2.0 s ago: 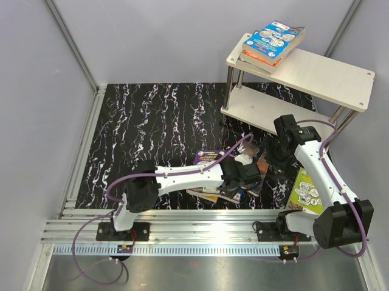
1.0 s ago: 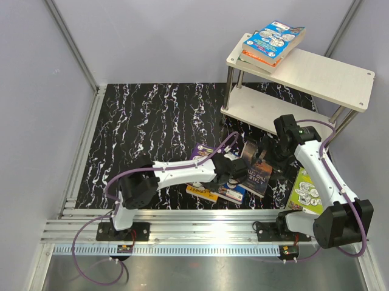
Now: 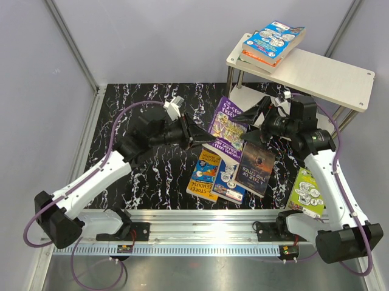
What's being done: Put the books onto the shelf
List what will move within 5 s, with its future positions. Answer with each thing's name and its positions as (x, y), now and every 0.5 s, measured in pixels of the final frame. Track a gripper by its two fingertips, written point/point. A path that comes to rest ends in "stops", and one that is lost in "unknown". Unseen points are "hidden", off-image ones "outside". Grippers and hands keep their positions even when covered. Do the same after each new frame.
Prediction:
purple 52-Storey Treehouse book: (228, 130) (231, 115) (233, 105) (233, 101) (238, 89) (249, 65) (259, 41) (267, 27) (271, 32) (273, 36) (272, 38)
robot's left gripper: (213, 140)/(215, 138) (216, 123)/(216, 120) (215, 120)/(214, 117) (214, 116)/(213, 113) (216, 113)/(215, 110) (216, 118)/(216, 113) (195, 129)/(199, 122) (174, 144)/(178, 138) (167, 148)/(173, 142) (166, 149)/(173, 141) (168, 147)/(176, 140)
robot's right gripper: (234, 119)/(241, 135) (237, 120)/(243, 136) (239, 116)/(240, 132) (242, 113)/(241, 119) (242, 106)/(242, 110) (242, 100)/(242, 104) (245, 66)/(245, 71) (280, 30)/(280, 36) (278, 36)/(278, 41) (279, 29)/(281, 50) (276, 35)/(281, 56)

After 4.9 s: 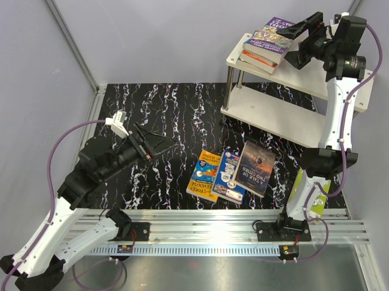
dark blue paperback book: (233, 177) (233, 177) (233, 177) (233, 177) (233, 177) (233, 177) (233, 177) (233, 177) (235, 178) (235, 178) (217, 158)
orange 130-Storey Treehouse book: (208, 176) (208, 176) (208, 176) (208, 176) (208, 176) (208, 176) (208, 176) (208, 176) (208, 176) (207, 176) (193, 174)
robot's left gripper: (168, 147)/(176, 140) (169, 147)/(177, 139) (172, 148)/(182, 141) (175, 149)/(185, 142) (172, 150)/(182, 144) (172, 150)/(181, 144) (182, 161)/(198, 157) (205, 178)/(222, 178) (220, 181)/(229, 181) (221, 182)/(223, 181) (204, 163)/(206, 162)
robot's right gripper: (277, 33)/(281, 54) (272, 51)/(279, 71) (272, 51)/(280, 69) (275, 52)/(280, 63) (275, 48)/(279, 60) (284, 54)/(293, 71) (263, 151)/(274, 168) (257, 174)/(270, 191) (253, 178)/(266, 194) (250, 174)/(264, 191) (234, 159)/(246, 175)

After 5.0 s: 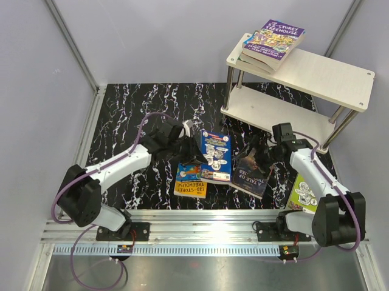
dark blue paperback book: (216, 156) (221, 152) (227, 144) (246, 112) (250, 105) (249, 99) (248, 101) (249, 103) stops
orange 130-Storey Treehouse book: (192, 174) (192, 174) (192, 174) (192, 174) (192, 174) (192, 174) (192, 174) (192, 174) (192, 174) (192, 174) (204, 170)
robot's left gripper: (204, 163)/(206, 162) (210, 159)/(212, 157) (204, 156)/(215, 149) (174, 169)/(186, 163) (158, 185)/(172, 179) (146, 194)/(161, 188) (146, 193)/(161, 187) (152, 188)/(167, 181) (159, 189)/(174, 182) (172, 184)/(186, 180) (191, 175)/(192, 174)
robot's right gripper: (234, 159)/(246, 175) (225, 156)/(234, 170) (229, 149)/(231, 153) (250, 112)/(250, 116) (250, 115)/(250, 119) (246, 107)/(246, 111) (244, 104)/(245, 117) (244, 112)/(250, 129) (223, 142)/(233, 156) (207, 173)/(220, 185) (212, 180)/(226, 192)

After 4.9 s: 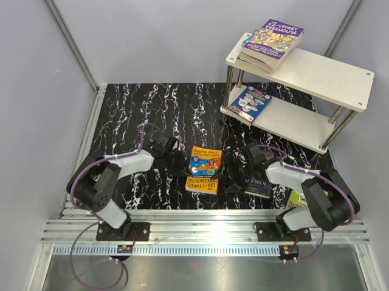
orange 130-Storey Treehouse book: (204, 170) (204, 169) (208, 165) (210, 162) (217, 147) (243, 121) (251, 111) (252, 107) (252, 104) stops
robot's left gripper: (190, 175)/(190, 175) (192, 171)/(192, 171) (194, 166)/(195, 166) (196, 168)/(196, 168) (196, 166)/(201, 160) (183, 165)/(194, 158) (174, 174)/(186, 168) (167, 182)/(179, 177) (165, 186)/(177, 181) (166, 184)/(179, 179) (167, 183)/(179, 178)
robot's right gripper: (212, 179)/(225, 191) (213, 167)/(227, 178) (215, 172)/(229, 183) (215, 167)/(222, 174) (218, 161)/(221, 164) (253, 123)/(254, 127) (255, 113)/(255, 116) (255, 108)/(255, 112) (253, 105)/(253, 116) (253, 107)/(257, 121) (254, 119)/(261, 133)

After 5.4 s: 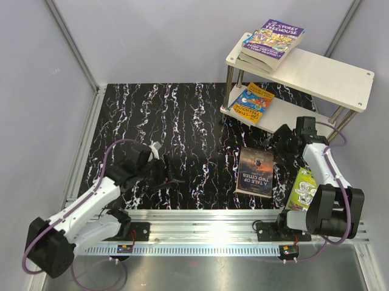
dark A Tale of Two Cities book: (255, 172) (255, 172) (240, 168) (230, 166) (228, 166) (228, 168) (229, 172) (229, 173) (229, 173) (231, 173) (236, 158)
robot's left gripper: (172, 185)/(184, 180) (185, 190)/(198, 187) (187, 186)/(200, 183) (190, 175)/(204, 173) (198, 153)/(213, 155) (211, 165)/(224, 167) (215, 178)/(215, 178) (216, 182)/(218, 182) (216, 172)/(217, 171) (221, 174)/(222, 173) (208, 176)/(222, 171)
robot's right gripper: (263, 144)/(274, 160) (263, 164)/(276, 179) (254, 162)/(266, 176) (223, 178)/(238, 189) (233, 172)/(248, 185) (240, 171)/(253, 186) (234, 174)/(243, 191) (237, 173)/(248, 188) (239, 175)/(251, 190) (239, 176)/(240, 179) (241, 165)/(243, 168)

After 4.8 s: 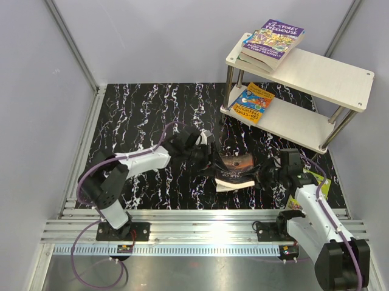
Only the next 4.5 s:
dark A Tale of Two Cities book: (235, 172) (243, 131) (253, 106) (252, 100) stops
robot's left gripper: (218, 175)/(227, 170) (187, 181)/(202, 177) (171, 187)/(186, 184) (160, 195)/(176, 192) (160, 193)/(177, 190) (163, 190)/(179, 187) (167, 191)/(183, 187) (175, 189)/(190, 187) (170, 192)/(184, 190) (162, 199)/(177, 195)
robot's right gripper: (241, 175)/(242, 179) (247, 126)/(249, 129) (258, 113)/(258, 117) (256, 104)/(256, 107) (252, 97)/(253, 114) (252, 107)/(257, 124) (276, 137)/(288, 155) (321, 166)/(330, 187) (322, 188)/(323, 208) (331, 190)/(331, 209)

